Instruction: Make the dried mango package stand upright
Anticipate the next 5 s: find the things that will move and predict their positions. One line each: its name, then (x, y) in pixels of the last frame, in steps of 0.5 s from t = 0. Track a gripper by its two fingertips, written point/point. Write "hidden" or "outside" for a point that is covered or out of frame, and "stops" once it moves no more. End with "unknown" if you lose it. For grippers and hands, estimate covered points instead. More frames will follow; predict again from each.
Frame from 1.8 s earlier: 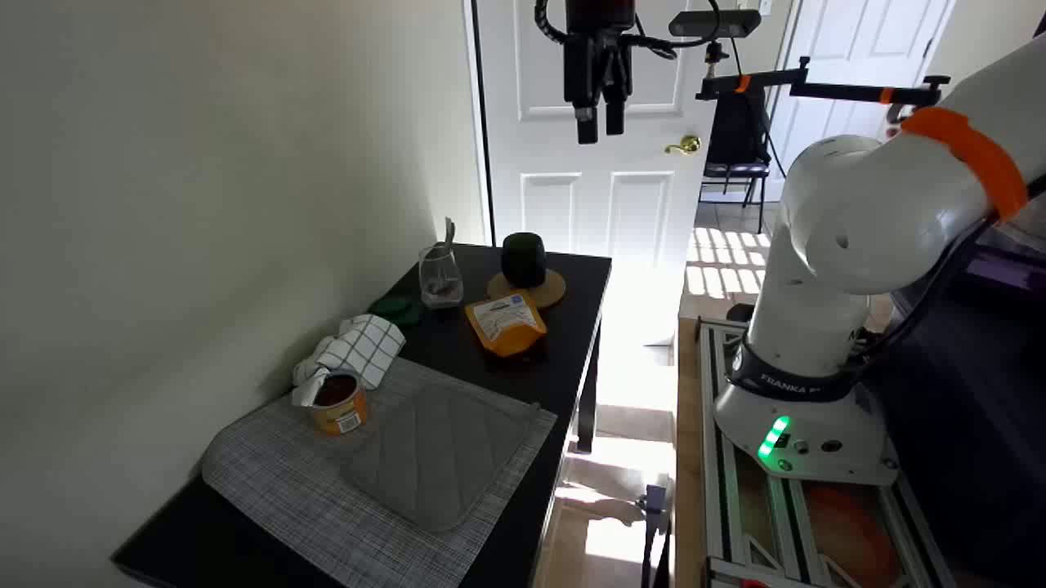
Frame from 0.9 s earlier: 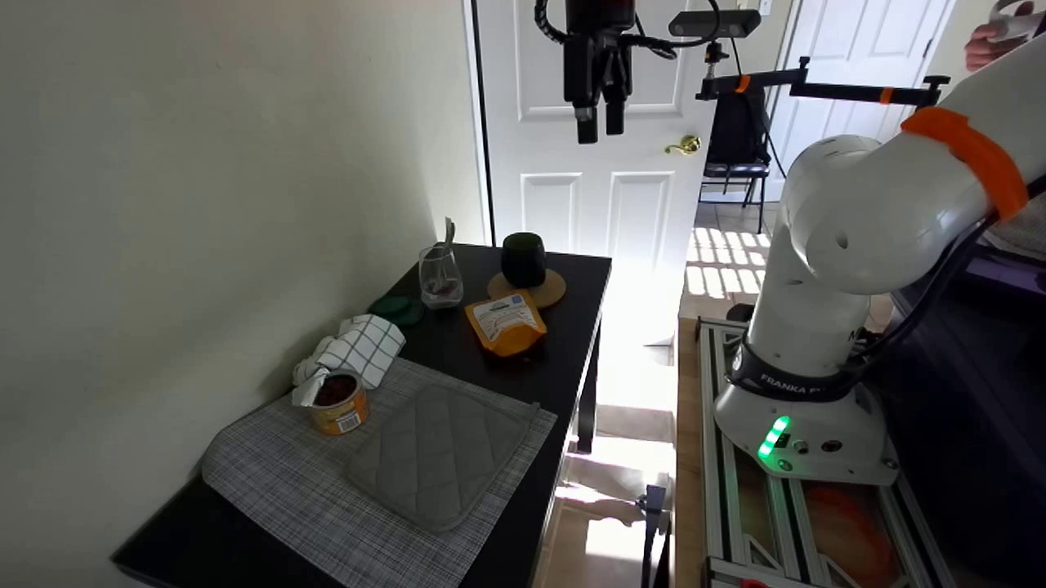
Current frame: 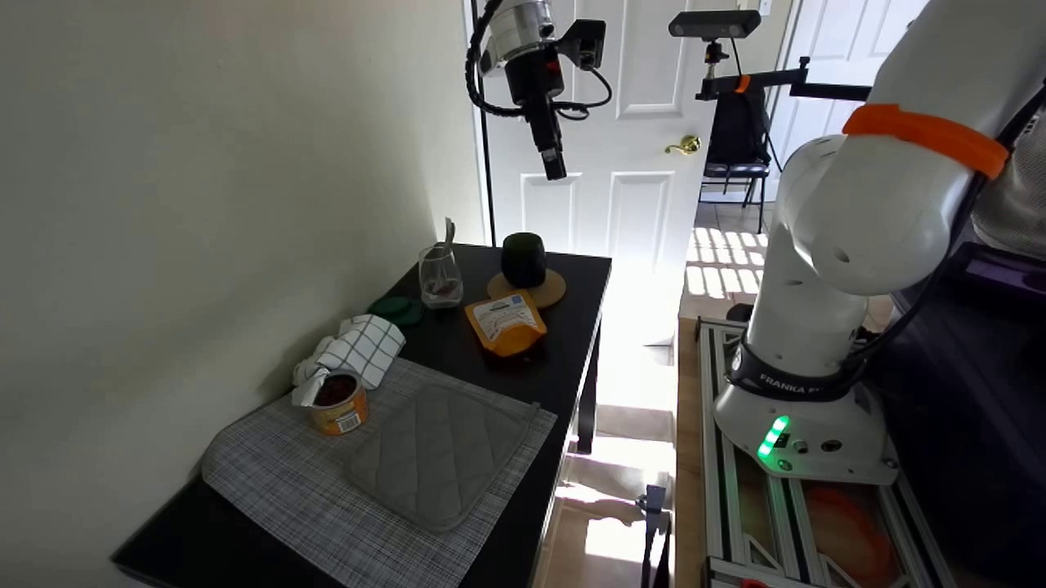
gripper: (561, 179)/(558, 179) (544, 192)/(545, 194) (520, 242)/(522, 244) (498, 240)/(502, 241) (491, 253)/(505, 257) (493, 263)/(507, 277) (494, 276)/(502, 293) (495, 275)/(501, 295) (490, 280)/(497, 300) (493, 290)/(500, 307) (495, 296)/(499, 304)

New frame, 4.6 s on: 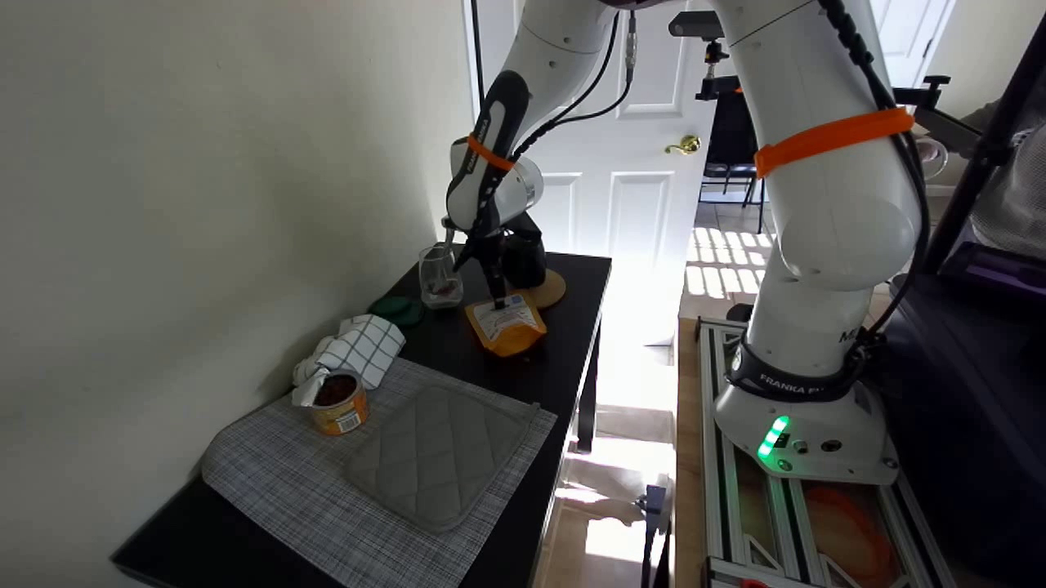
orange dried mango package: (507, 323) (502, 324) (498, 325) (495, 324) (492, 322) (492, 314) (486, 316) (421, 322) (379, 358) (339, 358) (325, 381)
gripper: (494, 293)/(500, 308) (495, 298)/(497, 303) (494, 302)/(494, 302) (484, 295)/(484, 296) (485, 279)/(486, 279) (487, 254)/(488, 254) (499, 256)/(501, 256) (426, 264)/(427, 265) (387, 289)/(388, 290) (349, 293)/(350, 294) (335, 331)/(337, 333)

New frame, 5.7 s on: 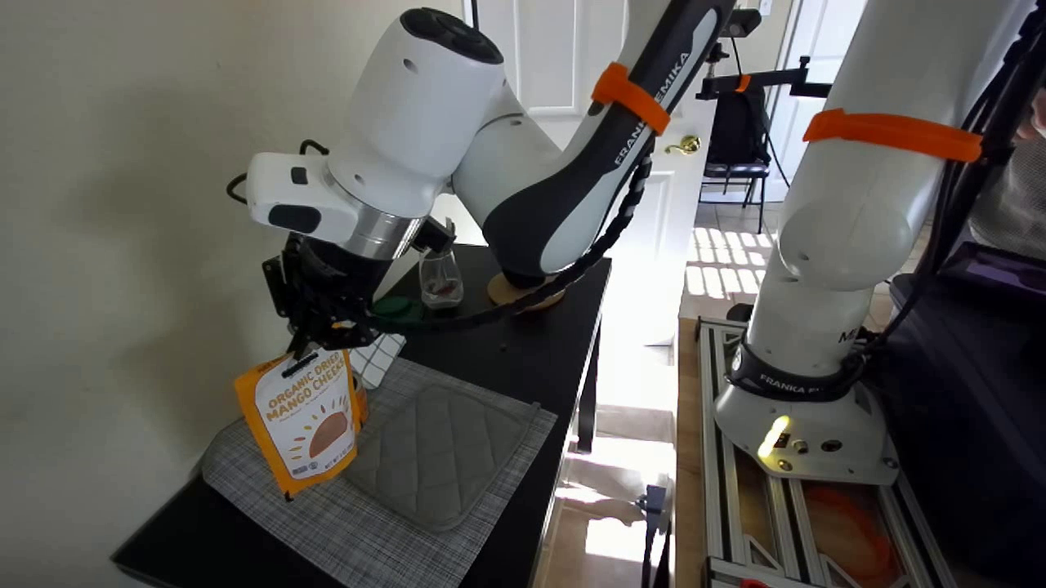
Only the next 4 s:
orange dried mango package: (304, 418) (303, 434) (297, 467) (287, 496) (279, 506) (272, 516) (274, 510) (277, 504) (279, 500)
gripper: (297, 353)/(299, 354) (291, 370)/(293, 371) (296, 411)/(298, 412) (263, 460)/(265, 461) (236, 472)/(239, 474) (252, 466)/(254, 468) (265, 466)/(267, 467) (251, 437)/(293, 465) (193, 314)/(253, 371)

